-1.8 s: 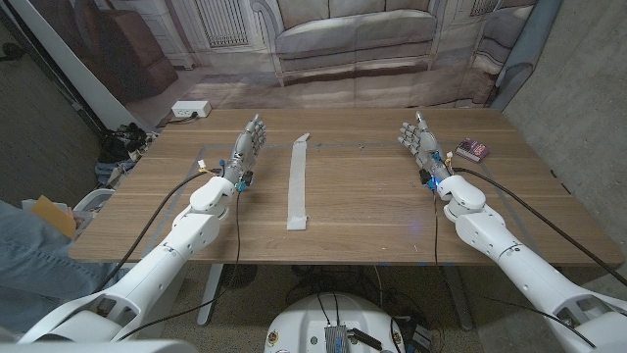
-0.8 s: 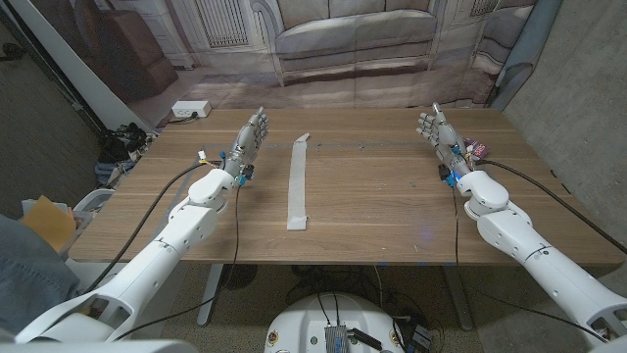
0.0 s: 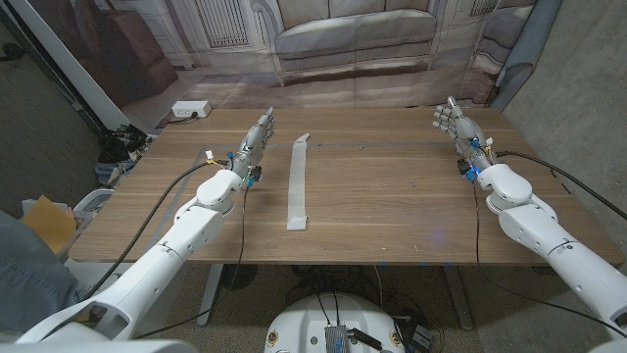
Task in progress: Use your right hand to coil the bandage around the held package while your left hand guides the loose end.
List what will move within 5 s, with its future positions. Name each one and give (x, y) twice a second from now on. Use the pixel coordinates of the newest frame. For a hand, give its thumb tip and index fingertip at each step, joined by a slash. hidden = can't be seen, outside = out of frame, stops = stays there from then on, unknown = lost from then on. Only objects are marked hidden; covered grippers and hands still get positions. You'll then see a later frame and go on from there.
left hand: (271, 108)/(272, 117) (274, 108)/(274, 117) (275, 107)/(276, 116) (277, 104)/(277, 114) (281, 103)/(280, 113) stops
right hand: (450, 97)/(437, 108) (455, 95)/(446, 105) (461, 94)/(455, 103) (467, 95)/(465, 104) (471, 101)/(474, 107) (470, 111)/(480, 109) (470, 121)/(485, 112) (475, 131)/(488, 115) (477, 139)/(489, 123) (479, 145)/(491, 128) (477, 149)/(490, 134)

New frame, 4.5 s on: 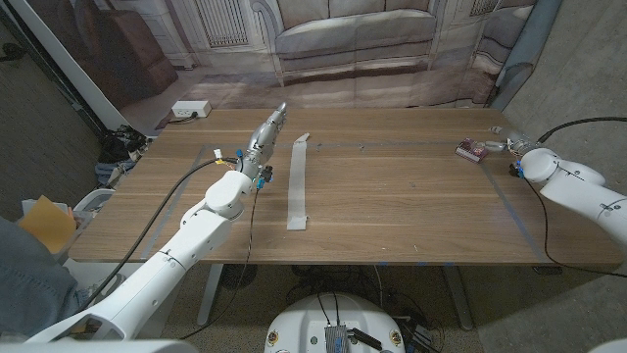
small purple package: (472, 150) (472, 150) (472, 150) (472, 150) (471, 150) (469, 150) (466, 150) (463, 148) (458, 144) (451, 143) (445, 140)
left hand: (285, 103)/(284, 112) (284, 103)/(284, 112) (284, 104)/(284, 112) (285, 104)/(285, 112) (286, 105)/(285, 114) (286, 105)/(286, 114) (285, 105)/(285, 114) (286, 105)/(286, 114) (288, 112)/(287, 120) (292, 126)/(286, 127) (294, 141)/(285, 134)
right hand: (479, 145)/(491, 128) (477, 149)/(490, 134) (474, 153)/(489, 139) (473, 154)/(486, 141) (470, 156)/(483, 142) (469, 156)/(479, 143) (468, 155)/(475, 144) (466, 153)/(472, 143) (462, 151)/(467, 140) (456, 150)/(460, 139) (449, 149)/(454, 136)

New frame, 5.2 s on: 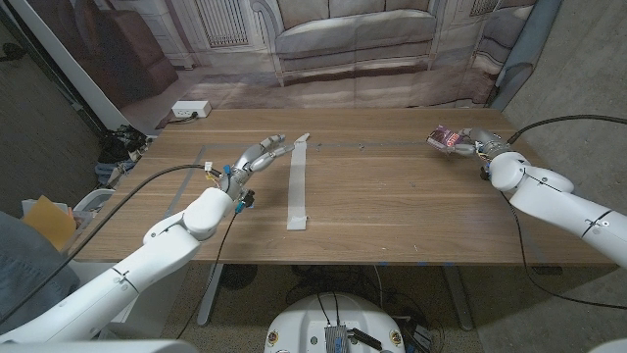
small purple package: (443, 138) (439, 135) (438, 133) (436, 133) (434, 130) (432, 131) (431, 133) (430, 135) stops
left hand: (294, 146)/(284, 136) (294, 158)/(286, 142) (297, 167)/(292, 147) (293, 182)/(295, 158) (286, 190)/(296, 165) (280, 193)/(298, 170) (276, 201)/(300, 180) (276, 210)/(302, 192) (278, 213)/(304, 198) (281, 216)/(307, 203) (283, 218)/(309, 208)
right hand: (447, 148)/(452, 134) (442, 146)/(448, 131) (441, 143)/(447, 129) (439, 142)/(444, 128) (437, 139)/(443, 126) (435, 141)/(441, 127) (434, 144)/(440, 129) stops

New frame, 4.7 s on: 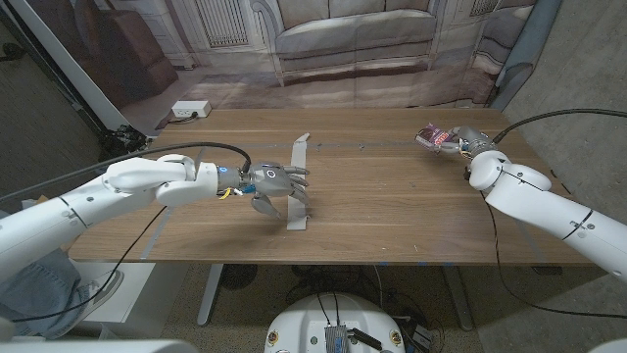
left hand: (282, 217)/(309, 205) (283, 219)/(309, 210) (285, 221)/(310, 216) (286, 223)/(311, 218) (288, 224)/(312, 220) (291, 223)/(310, 221) (294, 221)/(307, 220) (298, 214)/(303, 214) (301, 205)/(305, 205) (303, 196)/(307, 197) (306, 182)/(308, 185)

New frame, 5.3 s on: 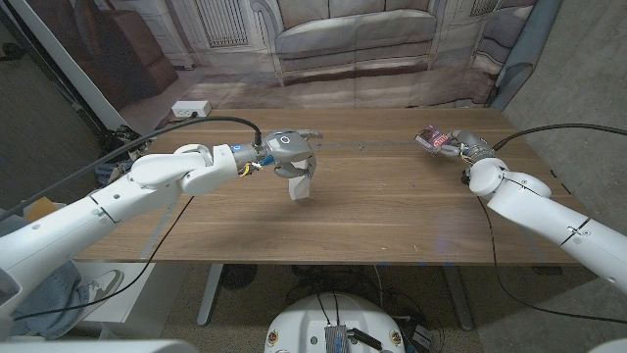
small purple package: (431, 139) (428, 135) (422, 131) (417, 128) (412, 126) (408, 126) (407, 129) (404, 129) (400, 133) (398, 135) (395, 136)
white bandage strip: (300, 172) (307, 160) (320, 143) (330, 135) (340, 129) (354, 120) (361, 117) (368, 111) (378, 97) (386, 90) (392, 87)
left hand: (308, 173)/(310, 176) (318, 148)/(320, 154) (334, 117)/(337, 122) (345, 99)/(349, 103) (355, 83)/(359, 87) (363, 58)/(368, 61) (369, 47)/(374, 49) (380, 38)/(385, 42) (393, 21)/(398, 25) (401, 8)/(406, 11) (407, 0)/(414, 3)
right hand: (433, 149)/(440, 135) (430, 145)/(437, 131) (425, 141)/(431, 127) (421, 138)/(426, 125) (416, 136)/(421, 122) (411, 137)/(416, 123) (410, 140)/(415, 126) (408, 140)/(413, 126) (404, 143)/(409, 129) (402, 145)/(406, 131) (399, 146)/(404, 132)

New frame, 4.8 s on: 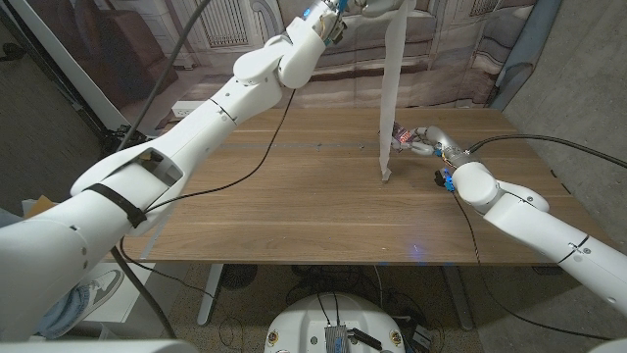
small purple package: (397, 136) (393, 136) (389, 135) (383, 133) (384, 135) (384, 132) (381, 124) (382, 116) (387, 107) (394, 96) (403, 84)
white bandage strip: (391, 86) (393, 87) (394, 88) (400, 89) (402, 91) (400, 92) (395, 93) (390, 95) (390, 100) (393, 102) (398, 100)
left hand: (405, 0)/(410, 3) (412, 0)/(418, 2) (419, 0)/(426, 1) (426, 0)/(433, 0) (425, 0)/(432, 0) (418, 0)/(424, 1) (411, 3)/(417, 4) (402, 9)/(408, 10) (388, 22)/(393, 21) (377, 40)/(382, 38) (373, 61)/(378, 59)
right hand: (401, 146)/(406, 132) (397, 145)/(402, 132) (394, 143)/(398, 131) (391, 143)/(394, 131) (391, 146)/(395, 132) (392, 145)/(395, 129) (390, 139)/(393, 123) (391, 133)/(392, 117) (397, 126)/(398, 109) (404, 116)/(405, 98) (413, 104)/(415, 88)

